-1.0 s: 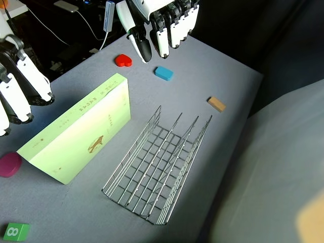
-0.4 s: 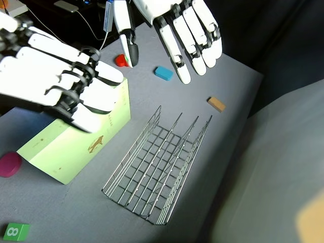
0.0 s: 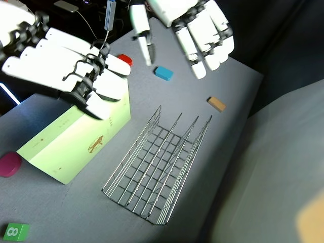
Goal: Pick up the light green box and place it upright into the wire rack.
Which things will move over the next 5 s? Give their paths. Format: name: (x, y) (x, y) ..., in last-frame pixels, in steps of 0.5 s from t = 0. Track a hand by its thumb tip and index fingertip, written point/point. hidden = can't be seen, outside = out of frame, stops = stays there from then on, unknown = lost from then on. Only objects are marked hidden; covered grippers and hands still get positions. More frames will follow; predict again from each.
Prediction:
light green box: (81, 129) (81, 129) (81, 129) (81, 129) (76, 127) (71, 125) (71, 125) (85, 123) (116, 122) (127, 126) (135, 131)
left robot hand: (66, 76)/(129, 71) (76, 86)/(137, 83) (77, 94)/(137, 99) (73, 100)/(132, 105) (75, 102)/(120, 106) (76, 103)/(107, 107) (74, 95)/(111, 100) (84, 80)/(132, 88) (117, 72)/(165, 82) (133, 81)/(171, 90) (141, 93)/(174, 100)
right robot hand: (150, 64)/(201, 77) (163, 56)/(210, 68) (171, 50)/(216, 60) (171, 51)/(216, 61) stops

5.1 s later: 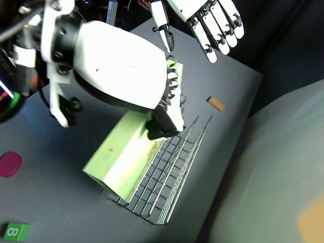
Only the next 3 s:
light green box: (137, 132) (139, 142) (139, 145) (136, 148) stops
left robot hand: (143, 95)/(175, 102) (143, 110)/(173, 118) (142, 115)/(171, 124) (139, 119)/(168, 128) (135, 119)/(172, 129) (121, 115)/(178, 122) (104, 114)/(177, 115)
right robot hand: (170, 51)/(214, 62) (165, 54)/(208, 66) (157, 59)/(200, 73) (147, 65)/(191, 80) (141, 69)/(185, 86) (137, 71)/(181, 88) (133, 72)/(177, 90)

